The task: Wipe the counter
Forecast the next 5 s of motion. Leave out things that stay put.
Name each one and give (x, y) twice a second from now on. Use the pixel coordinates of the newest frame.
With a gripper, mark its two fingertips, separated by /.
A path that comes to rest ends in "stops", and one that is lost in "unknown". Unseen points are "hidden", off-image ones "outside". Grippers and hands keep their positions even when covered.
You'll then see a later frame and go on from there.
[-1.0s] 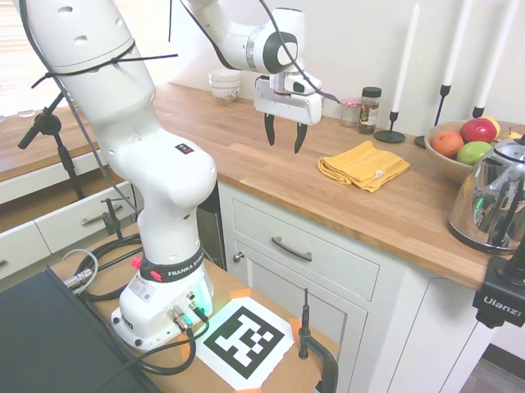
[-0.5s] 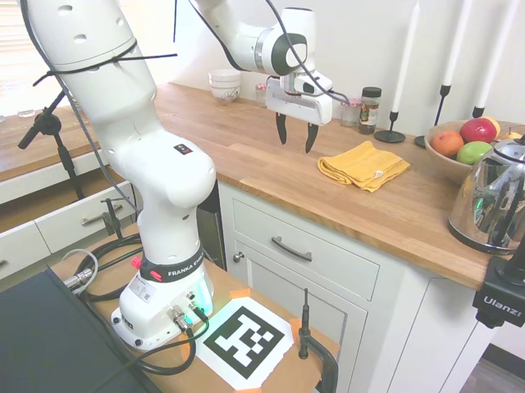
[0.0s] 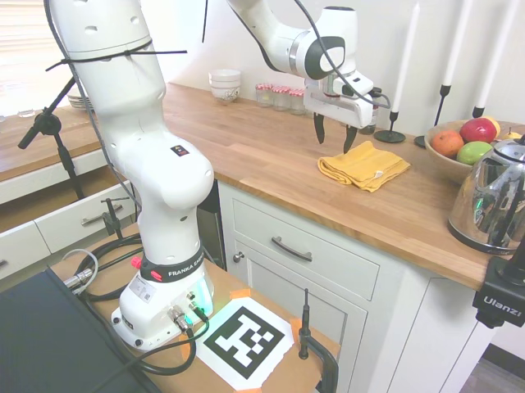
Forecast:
yellow cloth: (363, 166) (363, 166) (363, 166) (364, 166) (365, 166) (363, 165) (363, 165) (331, 152) (301, 141) (280, 136) (270, 133)
gripper: (346, 150)/(324, 140) (371, 159)/(349, 149) (376, 171)/(354, 160) (375, 176)/(354, 164) (373, 175)/(357, 166) (365, 170)/(358, 166) (361, 168)/(359, 167) (329, 152)/(328, 152) (301, 141)/(299, 140) (278, 136)/(277, 136) (263, 133)/(261, 133)

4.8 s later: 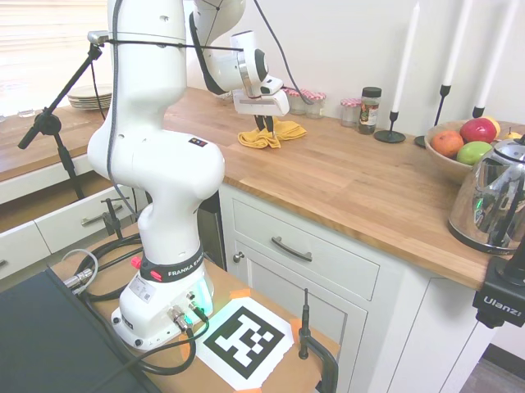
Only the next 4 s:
yellow cloth: (271, 133) (269, 133) (267, 133) (295, 138) (326, 146) (356, 157) (363, 161) (364, 164) (366, 166)
gripper: (271, 134)/(269, 134) (249, 132)/(247, 132) (260, 133)/(259, 133) (296, 139)/(294, 138) (329, 150)/(327, 149) (358, 161)/(356, 160) (370, 167)/(369, 166) (373, 170)/(367, 167) (369, 167)/(360, 162)

